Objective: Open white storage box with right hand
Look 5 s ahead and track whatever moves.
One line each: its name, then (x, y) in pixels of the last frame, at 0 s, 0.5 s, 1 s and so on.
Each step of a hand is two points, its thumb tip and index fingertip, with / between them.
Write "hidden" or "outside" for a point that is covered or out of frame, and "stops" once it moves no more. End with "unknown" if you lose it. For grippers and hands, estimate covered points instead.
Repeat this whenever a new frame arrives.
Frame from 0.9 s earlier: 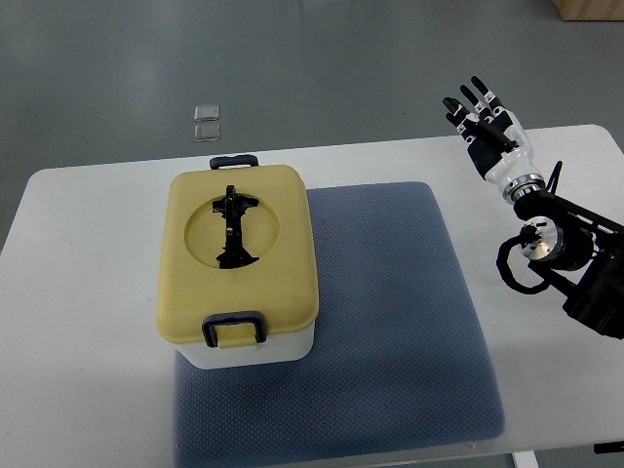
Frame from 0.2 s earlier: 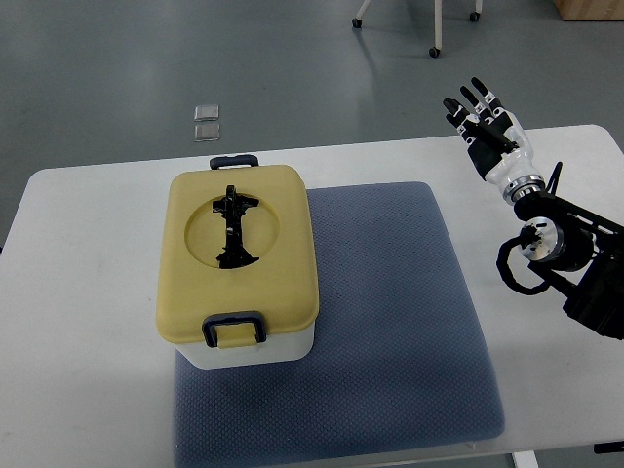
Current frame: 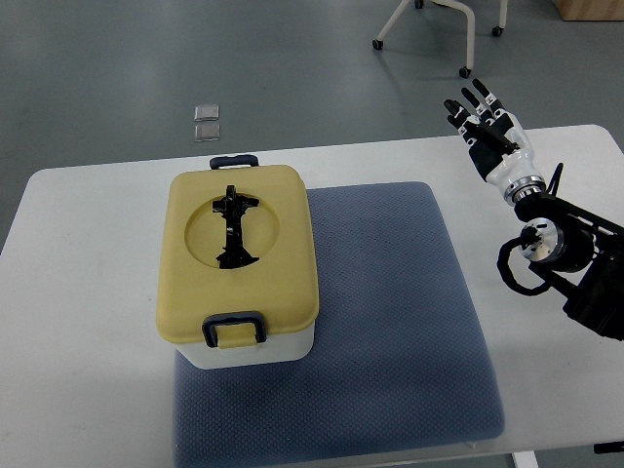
yellow box lid with black handle: (238, 253) (238, 253) (238, 253) (238, 253) (238, 253) (238, 253) (238, 253) (238, 252) (259, 212) (284, 162) (343, 150)
white and black robot hand: (467, 126)/(448, 102) (468, 120)/(449, 97) (442, 101)/(419, 84) (366, 108)/(334, 34) (281, 174)/(186, 130) (263, 221)/(171, 217) (248, 232)/(205, 242) (244, 228)/(219, 241) (268, 183)/(242, 194) (298, 130)/(268, 136) (361, 120)/(333, 124)

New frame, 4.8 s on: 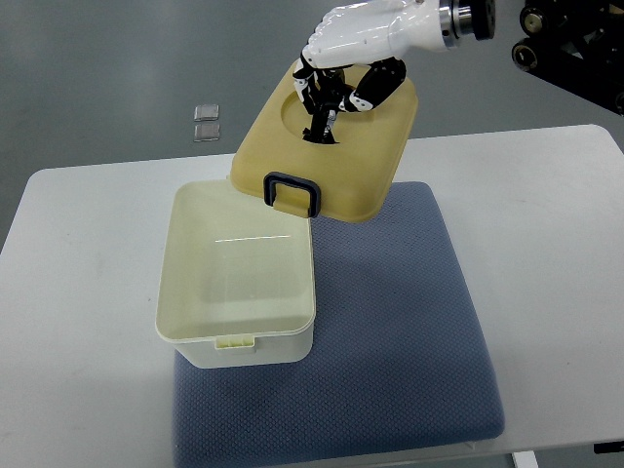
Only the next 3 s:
yellow box lid with black handle: (325, 138) (371, 167) (406, 201) (396, 232) (392, 243) stops
white and black robot hand: (342, 106)/(312, 111) (390, 141)/(363, 142) (426, 180)/(401, 178) (415, 217)/(375, 195) (403, 223)/(350, 172) (380, 151)/(363, 80) (431, 99)/(411, 87)

